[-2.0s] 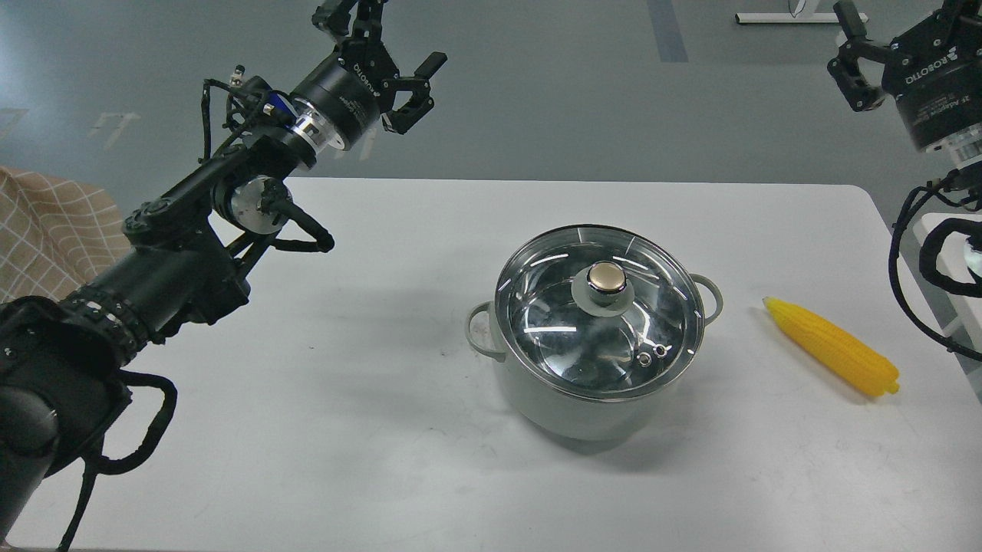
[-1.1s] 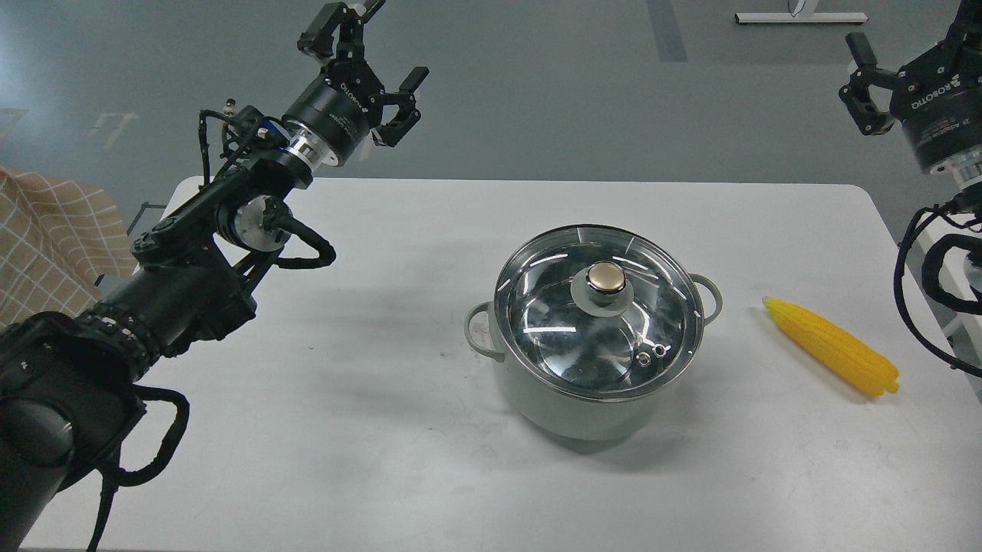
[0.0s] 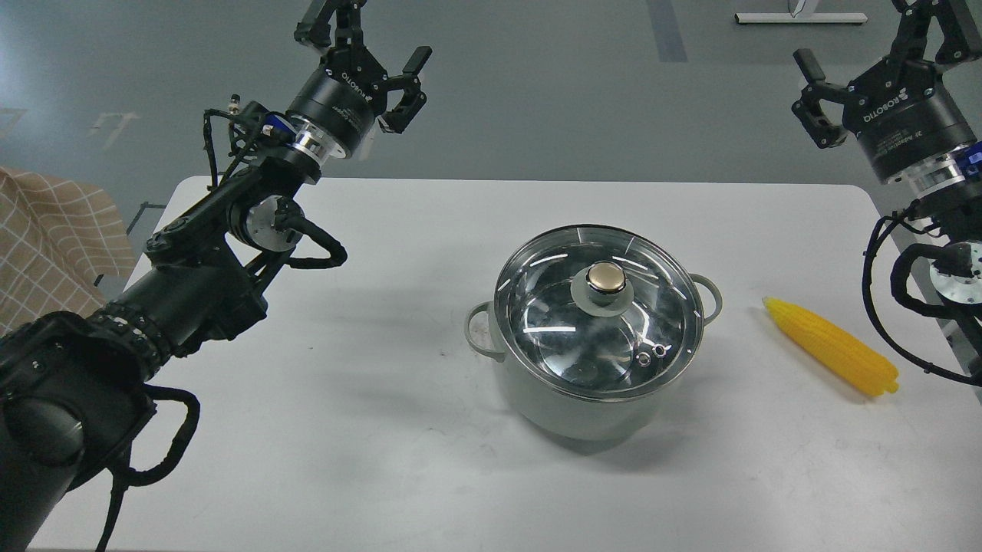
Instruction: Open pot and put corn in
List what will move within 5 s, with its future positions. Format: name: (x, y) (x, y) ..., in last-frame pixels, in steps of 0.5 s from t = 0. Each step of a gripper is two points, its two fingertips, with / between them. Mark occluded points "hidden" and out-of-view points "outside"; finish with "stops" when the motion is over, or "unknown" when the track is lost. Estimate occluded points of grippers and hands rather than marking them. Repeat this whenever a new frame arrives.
glass pot lid: (598, 311) (598, 311) (598, 311) (598, 311) (598, 311) (598, 311) (604, 304) (542, 268) (413, 284) (283, 300) (269, 317)
robot's left gripper: outside/(422, 46) outside/(472, 35) (644, 93)/(601, 71) (653, 276)/(626, 206) (643, 312)/(618, 247) (622, 312)/(600, 263) (618, 284)/(618, 284) (543, 151)/(543, 151) (309, 198)/(309, 198) (252, 269)/(252, 268) (272, 295)/(269, 293)
robot's right gripper: outside/(804, 54) outside/(801, 59) (891, 18)/(813, 83) (908, 50)/(831, 112) (904, 67)/(829, 127) (900, 70)/(826, 131) (895, 79)/(823, 138) (902, 76)/(829, 136) (901, 79)/(828, 138) (899, 84)/(827, 143) (892, 89)/(822, 148)

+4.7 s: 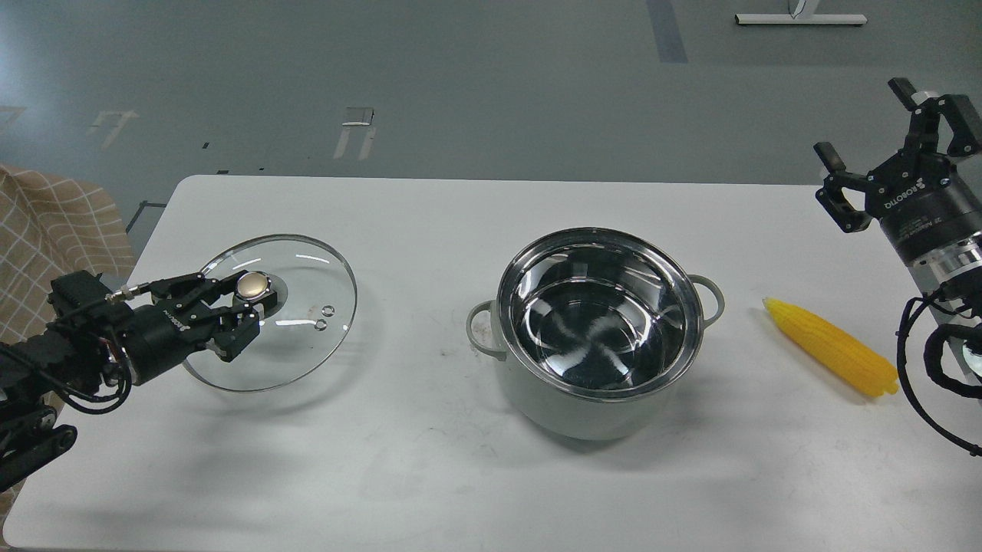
glass pot lid: (268, 311) (270, 322) (272, 331) stops
yellow corn cob: (833, 348) (833, 348) (833, 348) (833, 348) (833, 348) (833, 348) (833, 348) (833, 347) (837, 275) (755, 190) (629, 224)
robot's left gripper: (262, 285)/(260, 284) (274, 302)/(265, 297) (280, 314)/(250, 296) (278, 305)/(244, 285) (234, 5)/(227, 46) outside/(359, 21) outside/(390, 38) outside/(392, 43) outside/(394, 43) outside/(406, 44) outside/(406, 44)
robot's right gripper: (895, 87)/(824, 146) (891, 95)/(821, 153) (890, 100)/(820, 157) (892, 99)/(823, 157) (905, 58)/(867, 122) (864, 253)/(920, 246) (850, 342)/(906, 322) (827, 361)/(846, 351) (834, 336)/(834, 336) (771, 159)/(771, 159) (629, 266)/(629, 266)

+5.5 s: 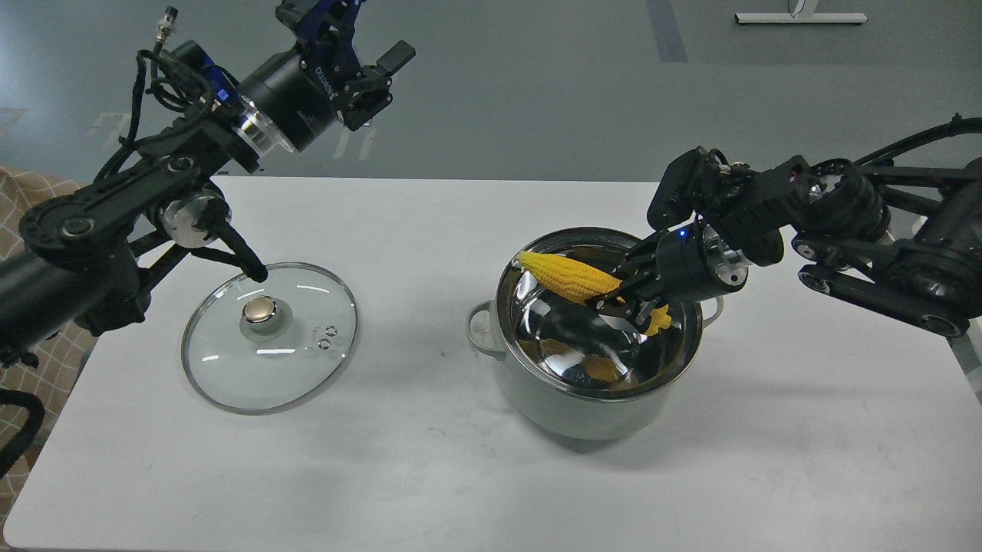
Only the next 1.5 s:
yellow corn cob: (594, 291) (597, 308) (598, 322) (598, 331)
robot's right gripper: (596, 313)/(603, 300) (603, 336)/(620, 301) (594, 317)/(617, 274) (605, 88)/(651, 80)

